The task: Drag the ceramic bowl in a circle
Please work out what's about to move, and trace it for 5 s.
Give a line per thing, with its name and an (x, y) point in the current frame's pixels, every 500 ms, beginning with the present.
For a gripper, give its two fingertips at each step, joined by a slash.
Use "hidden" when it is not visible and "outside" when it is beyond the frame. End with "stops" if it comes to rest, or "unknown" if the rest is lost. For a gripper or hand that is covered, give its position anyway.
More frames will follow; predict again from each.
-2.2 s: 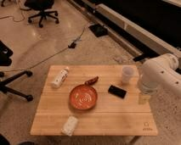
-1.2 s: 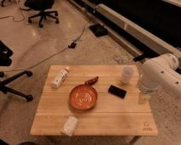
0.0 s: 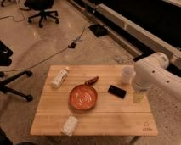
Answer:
robot's right gripper: (133, 101)/(129, 85) (123, 101)/(119, 84) (119, 100)/(113, 85) (111, 99)/(104, 84) (105, 97)/(98, 83) (102, 97)/(95, 83) (102, 95)/(95, 82) (97, 94)/(90, 82) (96, 95)/(89, 83) (95, 96)/(87, 84) (94, 95)/(87, 83)

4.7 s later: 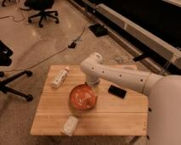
robot's right gripper: (95, 95)/(88, 84) (94, 94)/(87, 83) (96, 90)/(90, 81) (99, 90)/(93, 80) (100, 92)/(92, 78) (96, 93)/(90, 79) (95, 95)/(89, 82) (96, 96)/(92, 83) (96, 95)/(92, 82) (94, 96)/(91, 83) (92, 96)/(90, 86)

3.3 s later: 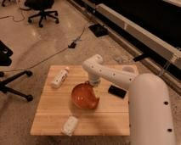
orange ceramic bowl: (85, 96) (86, 96) (86, 96) (86, 96) (87, 96) (87, 96) (88, 96) (88, 96) stops
robot's right gripper: (96, 96)/(91, 83) (96, 96)/(92, 82) (96, 96)/(93, 82) (92, 97)/(90, 84) (91, 93)/(90, 88) (93, 89)/(93, 89) (94, 88)/(94, 87) (89, 86)/(88, 85) (84, 84)/(84, 83) stops

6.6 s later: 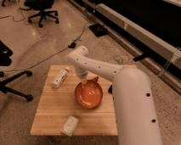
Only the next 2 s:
orange ceramic bowl: (89, 94) (85, 100) (94, 101) (94, 98) (93, 95)
robot's right gripper: (82, 82)/(82, 82) (77, 87)/(76, 86) (85, 89)/(85, 88) (90, 86)/(90, 86) (84, 85)/(83, 84)

